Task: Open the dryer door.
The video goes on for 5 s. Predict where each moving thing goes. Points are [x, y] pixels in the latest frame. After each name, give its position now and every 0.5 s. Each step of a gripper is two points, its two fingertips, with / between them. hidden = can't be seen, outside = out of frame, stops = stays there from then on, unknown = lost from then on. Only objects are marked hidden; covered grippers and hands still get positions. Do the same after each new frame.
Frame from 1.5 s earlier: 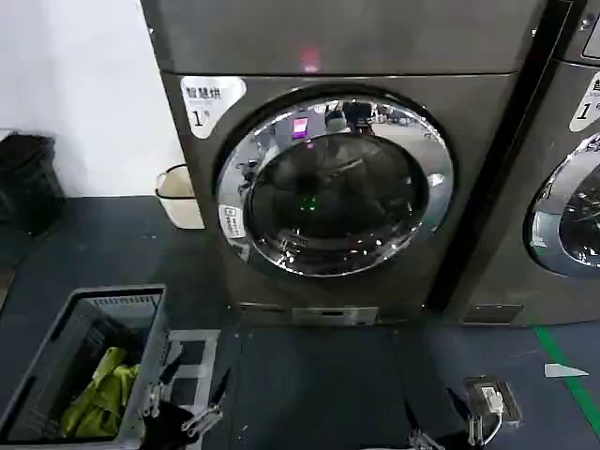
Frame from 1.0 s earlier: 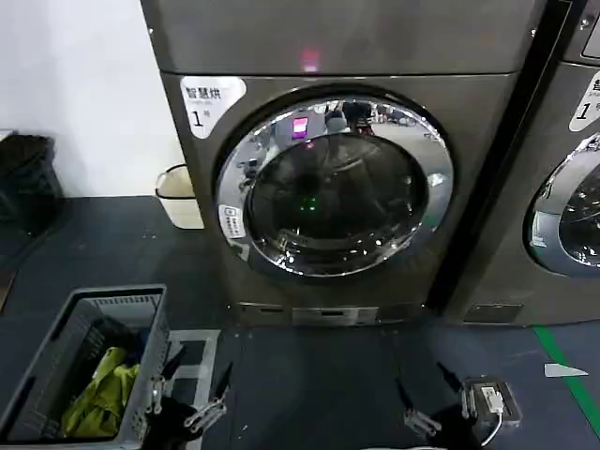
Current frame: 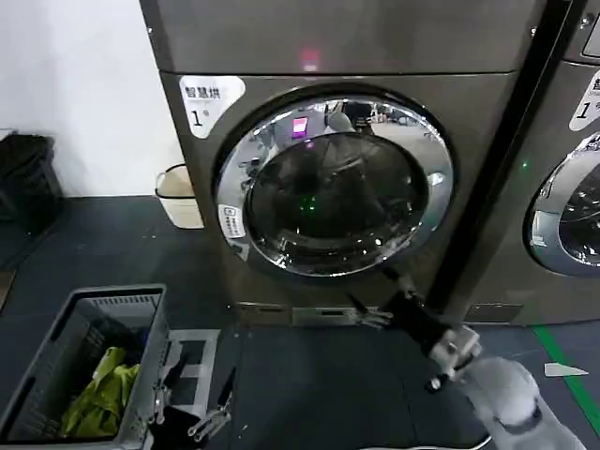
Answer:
round chrome and glass dryer door: [335, 186] [335, 186] [335, 186] [335, 186] [335, 184] [336, 182] [335, 189] [335, 202] [337, 218] [349, 236] [359, 253]
left gripper: [189, 350]/[235, 367] [190, 351]/[237, 368] [190, 353]/[238, 370] [193, 355]/[240, 371] [192, 356]/[240, 370] [188, 356]/[236, 370] [177, 347]/[222, 360] [155, 331]/[200, 337] [143, 294]/[184, 302] [157, 254]/[188, 266] [191, 245]/[216, 261]
right gripper: [347, 293]/[381, 267] [305, 280]/[337, 251] [262, 266]/[293, 234] [243, 257]/[272, 224] [233, 248]/[260, 214] [220, 244]/[249, 208] [218, 262]/[244, 221] [228, 298]/[249, 251] [241, 336]/[258, 285] [274, 374]/[281, 314] [304, 416]/[302, 344]

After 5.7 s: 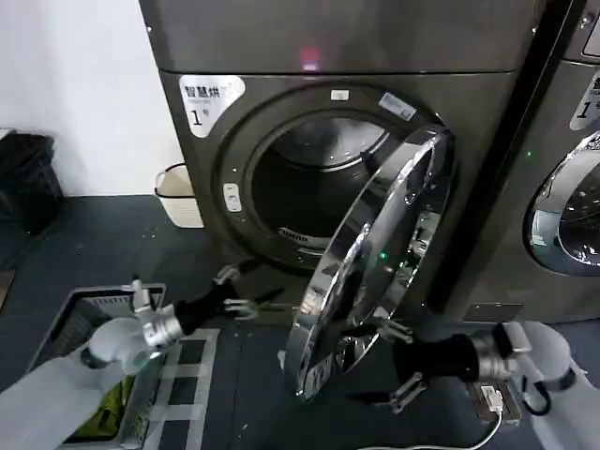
round chrome and glass dryer door: [370, 262] [379, 268] [420, 292] [465, 297] [502, 293] [522, 283] [538, 271] [551, 261] [554, 253] stops
left gripper: [262, 262]/[284, 289] [310, 279]/[318, 319] [346, 301]/[358, 346] [389, 321]/[396, 375] [442, 346]/[450, 406] [481, 332]/[494, 389] [516, 307]/[535, 359] [542, 284]/[566, 331] [533, 265]/[558, 308] [492, 262]/[515, 307] [425, 265]/[445, 311]
right gripper: [345, 396]/[341, 332] [399, 347]/[407, 294] [457, 302]/[487, 263] outside outside outside outside outside outside outside outside

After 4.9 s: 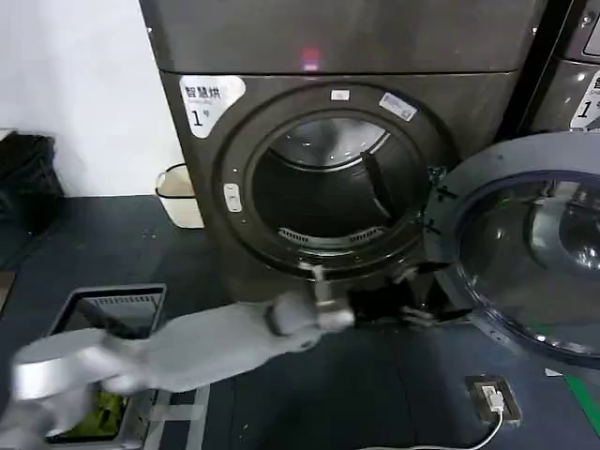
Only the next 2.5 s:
left gripper: [452, 263]/[473, 310] [319, 270]/[330, 314] [218, 294]/[216, 345] [146, 303]/[132, 356] [111, 316]/[94, 368] [101, 317]/[81, 370]

